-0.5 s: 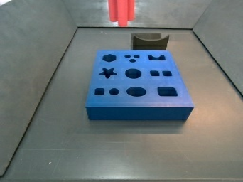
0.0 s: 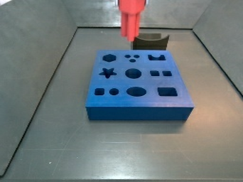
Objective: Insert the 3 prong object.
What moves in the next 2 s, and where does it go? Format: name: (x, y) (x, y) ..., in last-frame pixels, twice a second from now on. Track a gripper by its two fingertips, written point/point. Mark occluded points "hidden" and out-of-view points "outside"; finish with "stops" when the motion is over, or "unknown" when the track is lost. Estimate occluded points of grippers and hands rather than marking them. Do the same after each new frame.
red three-prong peg: (131, 16) (128, 30) (133, 37) (133, 38) (133, 49)
robot gripper: (117, 5)/(147, 5) (116, 28)/(142, 28) (121, 35)/(145, 35) (121, 36)/(145, 36) (122, 48)/(144, 48)

